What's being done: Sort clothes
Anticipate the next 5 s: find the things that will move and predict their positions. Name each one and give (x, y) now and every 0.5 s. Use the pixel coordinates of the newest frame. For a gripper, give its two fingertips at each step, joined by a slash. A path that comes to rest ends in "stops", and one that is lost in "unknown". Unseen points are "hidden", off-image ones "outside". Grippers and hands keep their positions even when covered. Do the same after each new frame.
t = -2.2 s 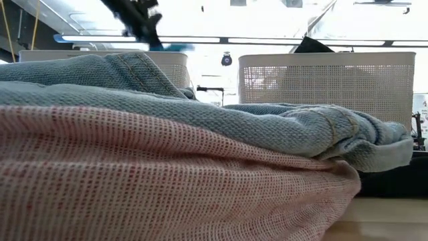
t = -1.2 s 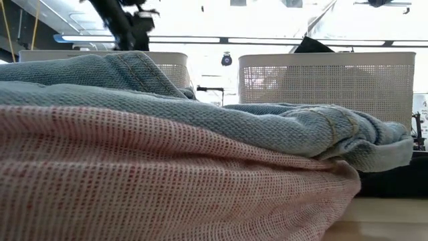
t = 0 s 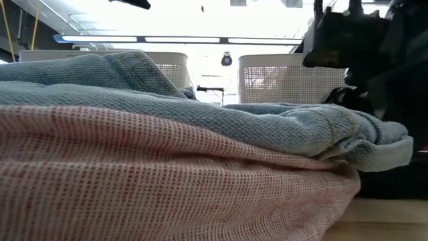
black garment: (378, 175) (338, 80) (299, 21) (309, 44) (321, 75) (318, 64) (306, 46) (265, 43) (242, 50) (256, 50) (310, 46)
left gripper: (148, 9)/(150, 6) (149, 9)/(151, 5) (148, 7)/(150, 3) (148, 6)/(150, 2) (149, 4)/(151, 0) (155, 12)/(159, 6) (158, 18)/(165, 10) (150, 9)/(155, 1) outside (134, 2)/(137, 0) outside
right gripper: (331, 167)/(321, 137) outside (312, 32)/(316, 27) (323, 65)/(321, 61) (339, 100)/(327, 96) (332, 60)/(324, 55) (312, 14)/(309, 8) (269, 3)/(266, 0) outside outside (304, 7)/(300, 2)

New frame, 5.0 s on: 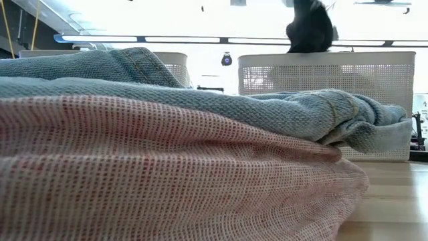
pink woven cloth: (166, 174) (166, 174) (166, 174) (166, 174) (166, 174) (166, 174) (166, 174) (166, 174) (174, 174) (186, 176) (186, 176)
black garment: (310, 46) (311, 57) (312, 68) (319, 89) stops
right gripper: (304, 7)/(300, 2) (307, 30)/(302, 25) (310, 52)/(305, 49) (321, 91)/(310, 88) outside outside (272, 24)/(267, 20) (239, 79)/(235, 73) (237, 97)/(232, 92) (237, 52)/(234, 49) outside

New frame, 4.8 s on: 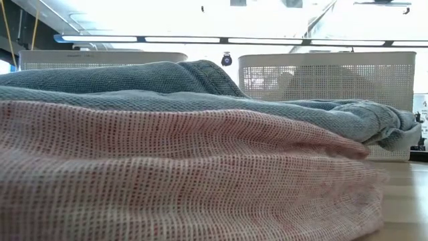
light blue jeans: (204, 103) (204, 103) (205, 100) (207, 83) (204, 105) stops
navy plaid garment: hidden hidden hidden (227, 23) (252, 14) (319, 48) (300, 74) (299, 75) (292, 73) (290, 73) (282, 63)
right gripper: outside (276, 104)/(277, 70) (278, 144)/(269, 137) outside outside outside (310, 73)/(303, 68) (312, 79)/(303, 75) (308, 44)/(306, 32) (291, 93)/(291, 77) (268, 67)/(265, 60)

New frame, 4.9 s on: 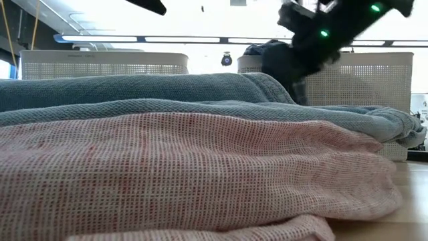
navy plaid garment: (282, 69) (280, 37) (304, 66) (291, 60) (289, 55) (284, 52) (296, 75) (304, 74) (301, 63) (301, 71) (301, 72)
white perforated laundry basket: (324, 107) (324, 107) (322, 108) (312, 107) (312, 107) (313, 107) (316, 107) (326, 108) stops
left gripper: (163, 15)/(167, 10) (168, 1)/(171, 0) outside outside outside outside outside outside (150, 9)/(158, 6) (144, 16)/(151, 14) outside
right gripper: (267, 82)/(264, 75) (274, 5)/(270, 0) (321, 74)/(316, 68) (308, 75)/(300, 64) (302, 45)/(298, 36) (291, 19)/(286, 16) (300, 85)/(293, 81) (306, 79)/(298, 73) (301, 48)/(294, 37) (307, 75)/(300, 70) (308, 74)/(300, 66)

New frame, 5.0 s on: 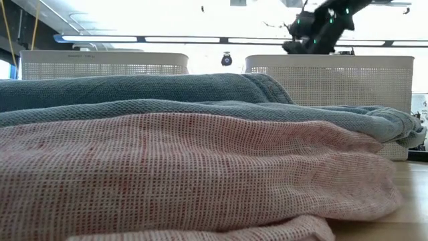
light blue jeans: (204, 105) (204, 105) (204, 105) (204, 105) (198, 106) (192, 107) (170, 87) (175, 78) (188, 84) (187, 90) (171, 104)
pink woven cloth: (193, 178) (193, 178) (193, 178) (193, 178) (190, 178) (186, 177) (208, 179) (215, 180) (215, 180) (215, 179) (164, 177)
left gripper: outside outside outside (126, 31)/(133, 28) (129, 70)/(139, 68) (133, 108)/(145, 108) outside outside (207, 58)/(223, 23) (196, 99)/(210, 82) (177, 86)/(187, 86)
right gripper: (308, 74)/(300, 66) (298, 17)/(285, 6) (274, 16)/(272, 13) (322, 37)/(317, 31) (323, 27)/(319, 21) (324, 18)/(321, 12) (324, 11)/(320, 6) (322, 10)/(319, 4) (324, 11)/(321, 5) (327, 10)/(323, 4) (326, 5)/(323, 0)

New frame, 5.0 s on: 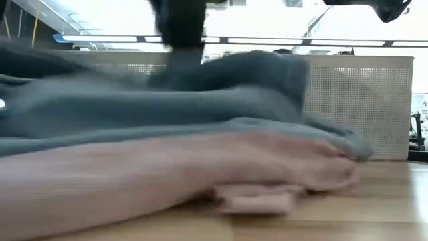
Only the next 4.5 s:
light blue jeans: (171, 104) (171, 67) (124, 100) (155, 108) (186, 115) (211, 120) (212, 120) (214, 120) (150, 124) (140, 120)
pink woven cloth: (164, 177) (298, 110) (284, 97) hidden hidden hidden hidden hidden hidden (234, 141)
right gripper: (326, 5)/(323, 0) (328, 3)/(324, 0) outside outside outside outside outside outside (257, 110)/(251, 84) (269, 65)/(263, 35)

